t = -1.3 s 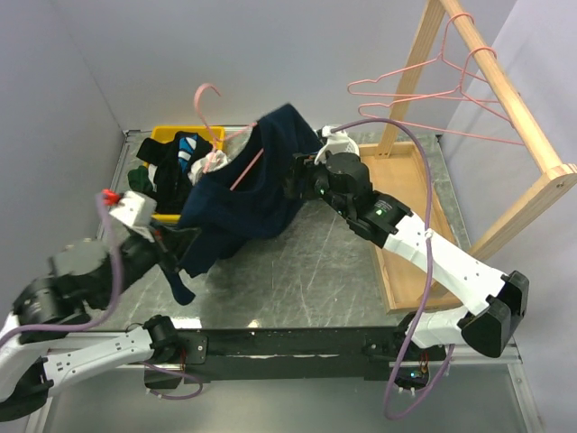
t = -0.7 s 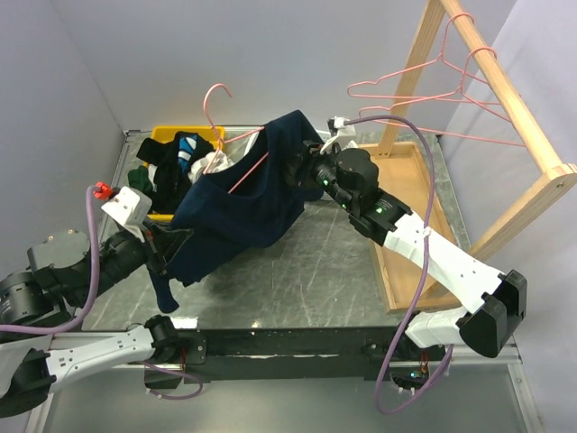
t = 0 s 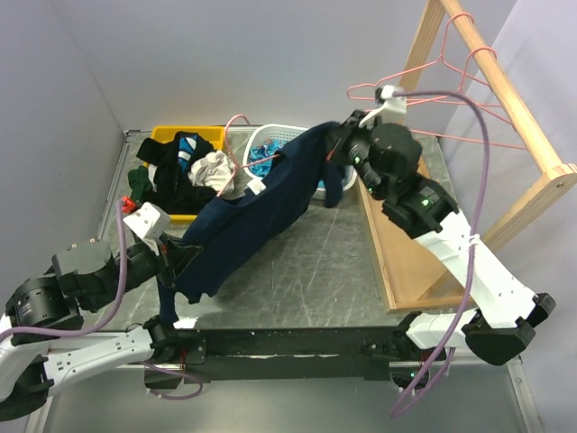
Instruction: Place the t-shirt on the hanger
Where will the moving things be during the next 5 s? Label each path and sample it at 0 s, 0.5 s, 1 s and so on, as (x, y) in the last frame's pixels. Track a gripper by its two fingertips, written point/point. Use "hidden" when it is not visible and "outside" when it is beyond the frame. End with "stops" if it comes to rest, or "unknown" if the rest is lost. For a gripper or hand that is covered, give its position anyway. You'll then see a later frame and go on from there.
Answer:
navy t-shirt: (252, 215) (245, 199) (259, 168) (261, 192) (264, 201) (269, 204) (276, 207) (287, 208) (305, 209) (335, 203) (366, 196)
pink wire hanger: (252, 182) (236, 153) (220, 96) (240, 118) (246, 128) (259, 133) (279, 142) (293, 147) (314, 152) (357, 152) (395, 145)
robot's left gripper: (202, 245)/(202, 245) (192, 229)/(193, 230) (166, 172)/(166, 172) (187, 202)/(187, 202) (191, 203)/(191, 204) (190, 201)/(191, 201) (223, 204)/(223, 205) (228, 210)/(229, 210) (248, 210)/(248, 210) (286, 205)/(287, 205) (328, 195)/(328, 196)
robot's right gripper: (326, 129)/(326, 129) (308, 132)/(337, 133) (327, 163)/(355, 157) (280, 279)/(300, 257) (288, 272)/(317, 258) (291, 288)/(317, 276) (256, 304)/(282, 288) (289, 287)/(289, 287) (357, 252)/(357, 252) (401, 228)/(401, 228) (417, 218)/(417, 218)

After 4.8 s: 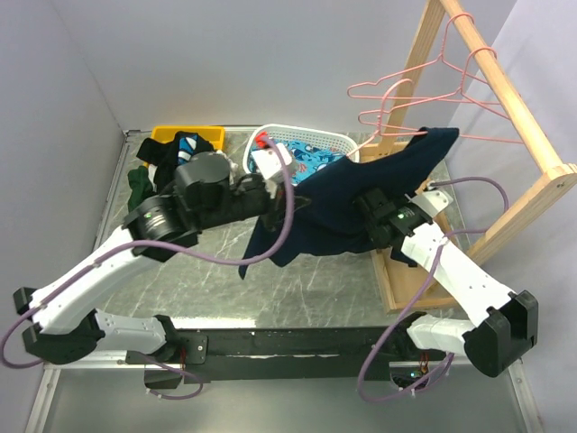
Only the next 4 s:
navy t-shirt: (352, 200) (383, 191) (410, 193) (423, 190) (435, 194) (438, 201) (434, 203) stops
pink wire hanger: (379, 149) (413, 140) (440, 142) (457, 135) (473, 138) (478, 150) (472, 151) stops
robot's left gripper: (309, 199)/(310, 199) (342, 182)/(342, 183) (370, 175)/(370, 176) (379, 169)/(379, 169) (397, 171)/(397, 172) (402, 177)/(404, 181) (395, 161)/(406, 192) (366, 130)/(381, 162) (280, 187)/(306, 195)
robot's right gripper: (412, 222)/(412, 222) (417, 225)/(417, 225) (411, 224)/(418, 233) (394, 215)/(414, 238) (382, 215)/(405, 237) (376, 217)/(400, 240) (368, 224)/(392, 245) (351, 247)/(378, 264) (297, 284)/(327, 285)

